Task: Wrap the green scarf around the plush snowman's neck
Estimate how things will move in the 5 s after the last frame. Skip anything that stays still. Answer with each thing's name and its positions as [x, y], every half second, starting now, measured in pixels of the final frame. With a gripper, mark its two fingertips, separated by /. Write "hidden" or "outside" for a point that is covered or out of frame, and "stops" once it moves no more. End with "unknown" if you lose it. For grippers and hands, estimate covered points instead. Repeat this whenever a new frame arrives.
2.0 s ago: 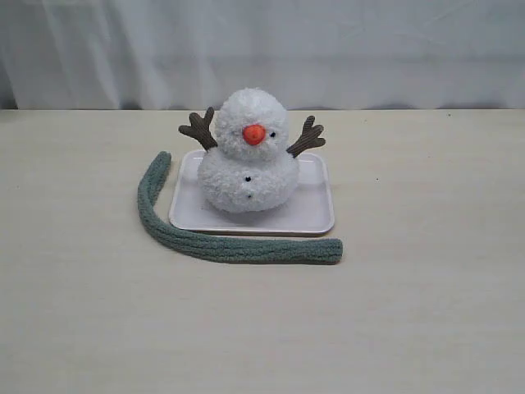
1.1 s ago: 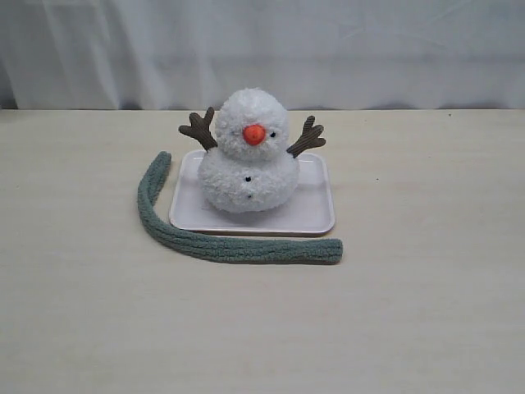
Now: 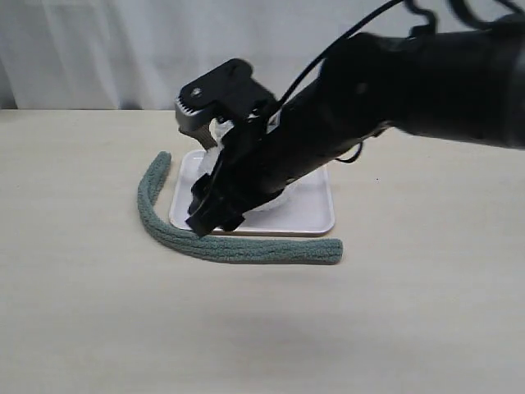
green scarf: [220, 232] [220, 232] [220, 232] [207, 222] [186, 204] [219, 168] [243, 125] [233, 142] [237, 144] [245, 142] [247, 147]
robot's right gripper: [195, 214]/[232, 180] [199, 267]/[222, 228] [194, 266]/[214, 228] [206, 251]/[207, 248] [182, 201]/[184, 198] [193, 113]/[195, 109] [250, 53]/[253, 49] [217, 96]/[218, 93] [251, 76]/[252, 72] [247, 78]/[249, 75] [263, 84]/[264, 81]

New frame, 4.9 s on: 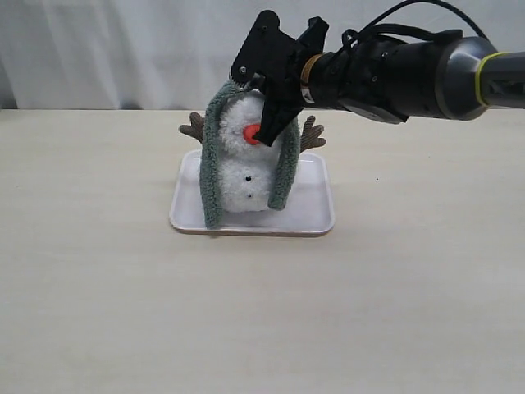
green scarf: [247, 148] [249, 146] [251, 146] [255, 150] stops
robot's right gripper: [257, 83]/[259, 80] [264, 83]/[266, 80] [262, 101]/[284, 77] [277, 93]/[306, 76] [270, 80]/[291, 71] [268, 81]/[271, 80] [253, 96]/[256, 95] [244, 78]/[247, 77] [259, 87]/[261, 86] [235, 75]/[251, 70] [226, 101]/[229, 100]

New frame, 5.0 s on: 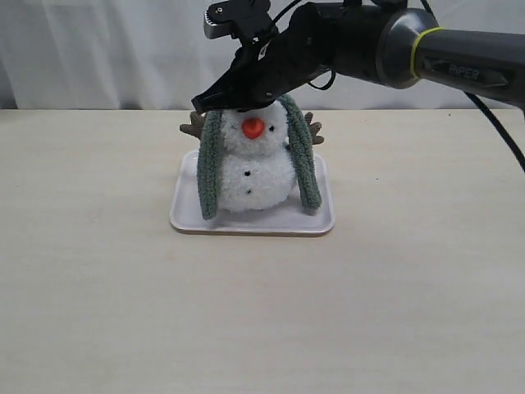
green scarf: [256, 148] [256, 148] [256, 148] [256, 148] [256, 148] [255, 148] [255, 148] [252, 153] [248, 161] [268, 158] [278, 166]
white plush snowman: [250, 151] [250, 153] [251, 154] [251, 154] [251, 154] [251, 154] [251, 154] [248, 159] [244, 167] [264, 165] [275, 173]
white rectangular tray: [252, 194] [252, 194] [252, 194] [252, 194] [252, 194] [252, 194] [252, 194] [249, 198] [245, 205] [265, 208] [275, 216]
robot's right gripper: [226, 101]/[229, 100] [222, 92]/[224, 91] [222, 90]/[225, 89] [283, 82]/[301, 77] [323, 124]/[339, 121] [345, 165]/[362, 166] [322, 205]/[346, 209] [320, 204]/[339, 207] [323, 210]/[328, 211] [332, 222]/[336, 223] [368, 242]/[373, 245]

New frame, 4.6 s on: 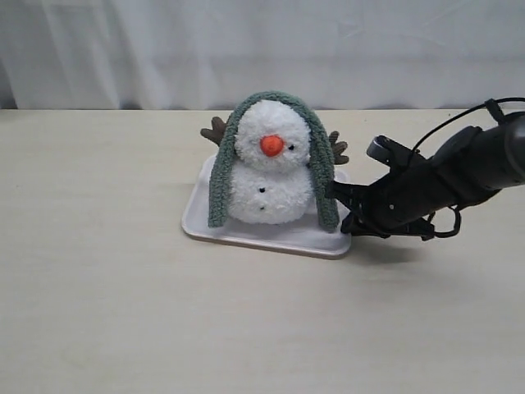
green scarf: [273, 157] [279, 168] [284, 180] [289, 189] [289, 189] [290, 189] [290, 189] [293, 197] stops
white plush snowman: [270, 164] [277, 175] [283, 185] [289, 194] stops
white rectangular tray: [270, 208] [276, 218] [283, 229] [288, 237] stops
robot's right gripper: [342, 225]/[347, 227] [370, 246]/[375, 249] [367, 257]/[378, 261] [351, 229]/[384, 236] [393, 105]/[396, 105] [308, 102]/[310, 101] [306, 127]/[308, 126] [307, 147]/[309, 146] [331, 107]/[345, 101] [365, 223]/[390, 211] [342, 228]/[366, 218]

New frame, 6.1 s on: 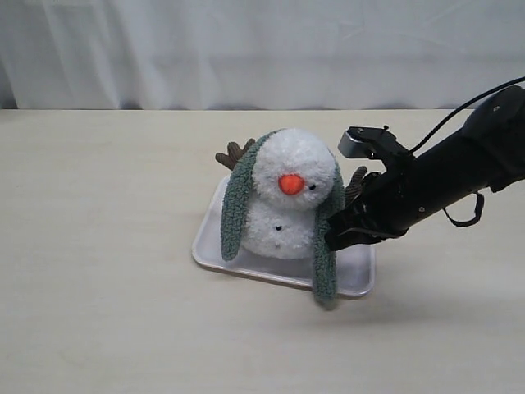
green scarf: [285, 210] [285, 207] [285, 207] [285, 207] [286, 211] [290, 228] [290, 221] [292, 226] stops
white plush snowman: [290, 195] [290, 194] [290, 194] [290, 194] [291, 197] [294, 208] [293, 199] [297, 201] stops
robot's right gripper: [329, 240]/[331, 240] [325, 241]/[336, 237] [349, 208]/[369, 201] [296, 63]/[300, 61] [282, 112]/[285, 110] [272, 157]/[275, 156] [247, 129]/[258, 125] [251, 170]/[262, 165] [249, 178]/[260, 173] [209, 203]/[219, 193] [210, 262]/[195, 209]

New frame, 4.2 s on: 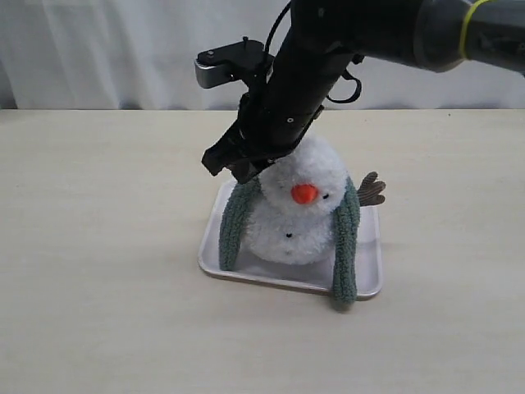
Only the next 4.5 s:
green scarf: [292, 230] [292, 229] [293, 228] [293, 227] [298, 226] [299, 227] [301, 233] [302, 239] [303, 232] [304, 231]
robot's right gripper: [238, 177]/[249, 171] [213, 237]/[218, 218] [228, 272]/[199, 228] [244, 257]/[220, 232] [241, 238]/[239, 235] [222, 220]/[221, 216] [252, 279]/[251, 275] [250, 286]/[248, 281] [208, 338]/[197, 275] [251, 185]/[253, 182]

